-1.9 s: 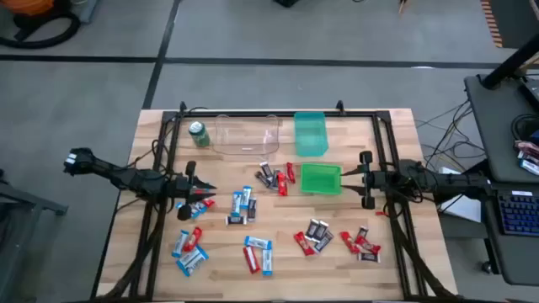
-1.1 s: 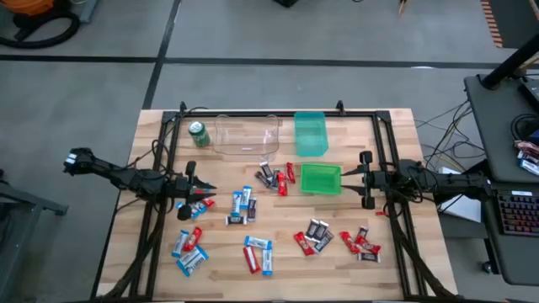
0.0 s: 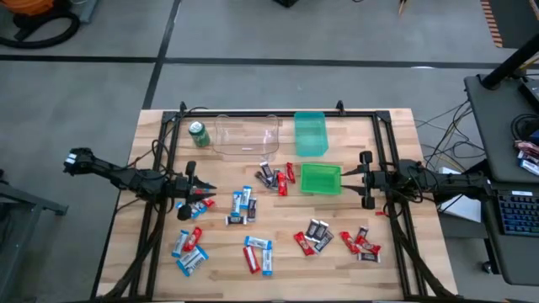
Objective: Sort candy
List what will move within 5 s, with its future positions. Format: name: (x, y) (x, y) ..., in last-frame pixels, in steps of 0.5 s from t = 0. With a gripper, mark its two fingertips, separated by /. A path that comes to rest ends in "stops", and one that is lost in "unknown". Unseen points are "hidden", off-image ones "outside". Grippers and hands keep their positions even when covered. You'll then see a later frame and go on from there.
robot's left gripper: (216, 190)/(216, 194) (201, 176)/(200, 181) (201, 176)/(200, 181) (202, 176)/(201, 181) (211, 162)/(211, 166) (223, 201)/(222, 205) (206, 202)/(207, 208) (199, 198)/(200, 208) (204, 195)/(205, 204) (206, 200)/(207, 202) (213, 206)/(213, 206)
robot's right gripper: (339, 186)/(339, 178) (339, 181)/(339, 172) (339, 172)/(340, 165) (339, 172)/(340, 165) (347, 150)/(350, 144) (340, 170)/(341, 164) (340, 177)/(341, 171) stops

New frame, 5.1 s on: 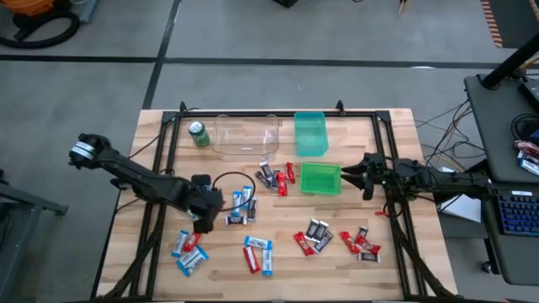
red candy bar: hidden (222, 194) (244, 178) (247, 131) (241, 132) (252, 136) stops
robot's left gripper: (215, 205)/(215, 205) (225, 198)/(225, 198) (249, 181)/(249, 181) (248, 135)/(248, 135) (240, 128)/(242, 132) (241, 141)/(245, 147) (255, 185)/(257, 192) (257, 195)/(258, 202) (257, 186)/(259, 193) (258, 181)/(260, 188) (258, 178)/(260, 185)
robot's right gripper: (340, 177)/(341, 171) (340, 174)/(341, 168) (341, 171)/(341, 164) (341, 171)/(341, 165) (341, 171)/(341, 165) (340, 171)/(340, 165) (334, 177)/(335, 172) (350, 189)/(354, 185) (360, 224)/(363, 218) (367, 238)/(369, 231) (362, 232)/(363, 224)

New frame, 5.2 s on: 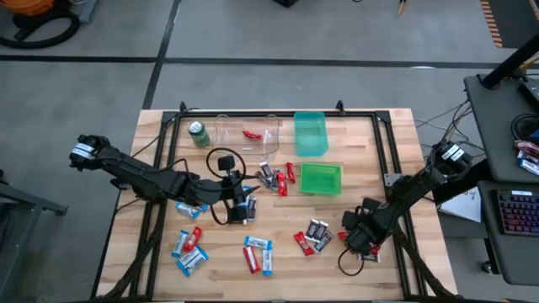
robot's left gripper: (259, 178)/(260, 185) (259, 178)/(260, 185) (259, 178)/(261, 185) (259, 178)/(261, 185) (259, 178)/(261, 185) (259, 178)/(261, 185) (259, 178)/(261, 185) (259, 178)/(261, 185) (259, 178)/(261, 185) (258, 179)/(260, 185) (245, 190)/(249, 195)
robot's right gripper: (360, 229)/(361, 226) (350, 219)/(350, 219) (353, 218)/(354, 218) (350, 225)/(356, 222) (348, 225)/(354, 223) (352, 219)/(353, 218) (340, 190)/(340, 190) (323, 174)/(323, 174) (315, 175)/(316, 170) (315, 176)/(316, 168) (314, 182)/(317, 175)

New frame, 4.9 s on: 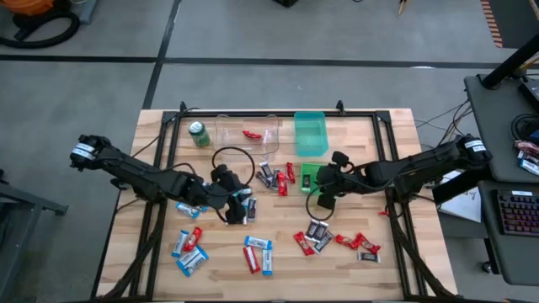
blue and white candy bar: (246, 197) (246, 197) (246, 197) hidden hidden (270, 181) (278, 169) (291, 149) (304, 129) stops
robot's left gripper: (249, 189)/(251, 194) (245, 197)/(249, 201) (244, 192)/(251, 199) (242, 190)/(249, 196) (245, 195)/(245, 195) (260, 189)/(260, 189) (290, 148)/(291, 149) (303, 127)/(303, 127) (309, 122)/(310, 124) (303, 122)/(307, 127) (283, 158)/(284, 163)
robot's right gripper: (314, 181)/(317, 174) (312, 182)/(315, 174) (311, 184)/(314, 174) (311, 184)/(314, 174) (311, 184)/(314, 174) (312, 198)/(314, 188) (318, 219)/(318, 208) (311, 193)/(316, 182) (311, 193)/(316, 182) (311, 193)/(316, 182) (312, 199)/(316, 188)

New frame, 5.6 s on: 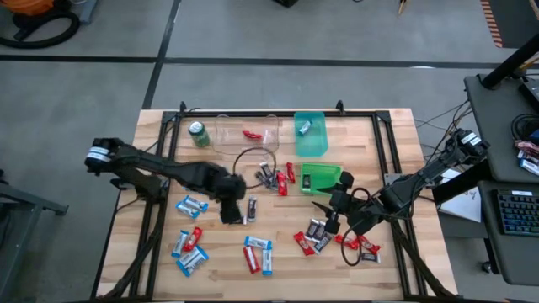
blue and white candy bar: hidden hidden hidden hidden hidden hidden hidden hidden (286, 179) (295, 179) (300, 179)
robot's left gripper: (232, 199)/(233, 203) (202, 194)/(204, 202) (194, 190)/(197, 200) (198, 181)/(200, 190) (203, 181)/(206, 190) (205, 185)/(206, 186) (221, 188)/(221, 188) (266, 180)/(266, 180) (291, 179)/(291, 179) (298, 179)/(298, 179) (298, 183)/(298, 183)
robot's right gripper: (313, 201)/(316, 190) (313, 202)/(316, 191) (312, 202)/(316, 191) (312, 202)/(315, 191) (311, 203)/(315, 192) (311, 204)/(314, 193) (311, 204)/(314, 193) (300, 202)/(304, 192) (291, 193)/(297, 183) (293, 185)/(300, 176) (296, 180)/(297, 179)

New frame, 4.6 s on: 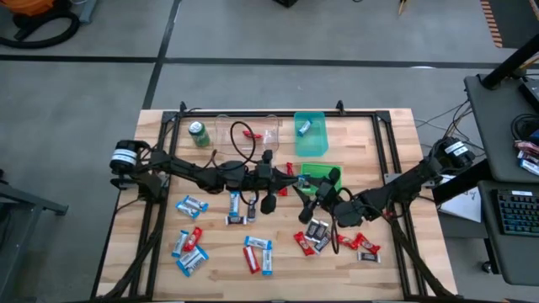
blue and white candy bar: (297, 179) (301, 179) (310, 164) (315, 141) hidden (313, 143) stops
robot's left gripper: (298, 180)/(298, 180) (298, 183)/(298, 183) (279, 170)/(279, 170) (251, 175)/(251, 175) (238, 180)/(238, 180) (240, 196)/(241, 200) (248, 202)/(252, 206) (251, 204)/(256, 209) (248, 203)/(256, 210) (251, 205)/(255, 210) (259, 210)/(259, 210)
robot's right gripper: (293, 184)/(300, 175) (296, 180)/(296, 179) (309, 157)/(310, 157) (314, 131)/(315, 130) (311, 132)/(316, 129) (301, 153)/(306, 148) (300, 168)/(304, 162) (300, 169)/(304, 163) (300, 170)/(304, 164) (301, 171)/(304, 164) (301, 184)/(304, 177)

